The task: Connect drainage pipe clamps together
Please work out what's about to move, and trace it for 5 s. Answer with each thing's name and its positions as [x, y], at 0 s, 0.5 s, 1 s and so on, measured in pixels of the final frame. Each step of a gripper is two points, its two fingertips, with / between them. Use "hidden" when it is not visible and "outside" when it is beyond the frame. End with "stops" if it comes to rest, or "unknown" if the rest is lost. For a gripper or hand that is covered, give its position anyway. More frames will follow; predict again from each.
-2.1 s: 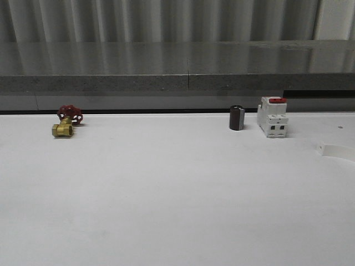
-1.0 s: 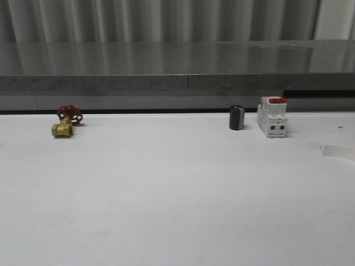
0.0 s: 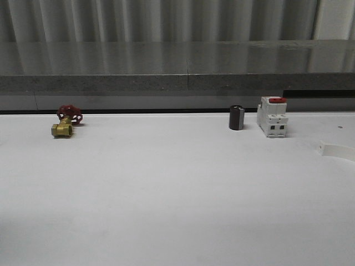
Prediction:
white half-ring pipe clamp: hidden hidden hidden hidden hidden [2, 110] [83, 118] [122, 136] [134, 155] [135, 162] [135, 169]
robot's left gripper: outside outside outside outside outside outside [65, 119]/[75, 117] [114, 152]/[123, 150] [113, 165]/[122, 163] [113, 165]/[122, 163] [114, 171]/[124, 169]

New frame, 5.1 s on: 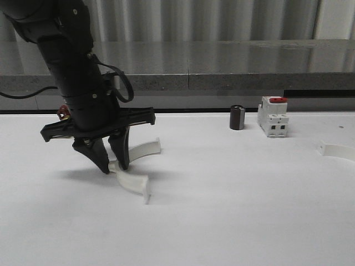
robot's left gripper: [112, 171]/[126, 169] [102, 151]/[138, 147] [3, 43]/[44, 40] outside outside outside stops

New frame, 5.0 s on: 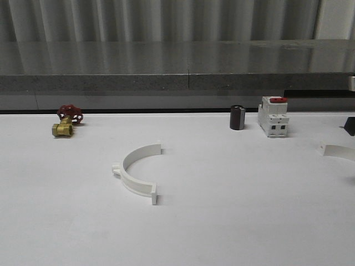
white half-ring pipe clamp: [353, 166] [313, 161] [274, 155] [226, 154] [192, 164] [185, 169] [182, 170] stops
robot's right gripper: outside outside [317, 161]/[332, 164] [240, 156]/[254, 157] [201, 166]/[214, 167] [198, 169]/[210, 170] [194, 171]/[206, 172] [182, 170]/[208, 173] [177, 145]/[204, 145] [204, 65]/[231, 67] outside

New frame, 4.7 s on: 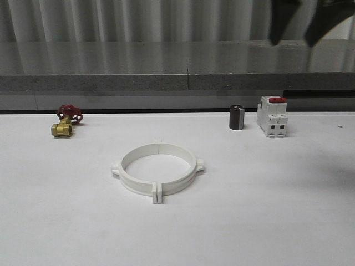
robot's right gripper: [276, 40]/[308, 43] outside outside outside outside outside outside stops

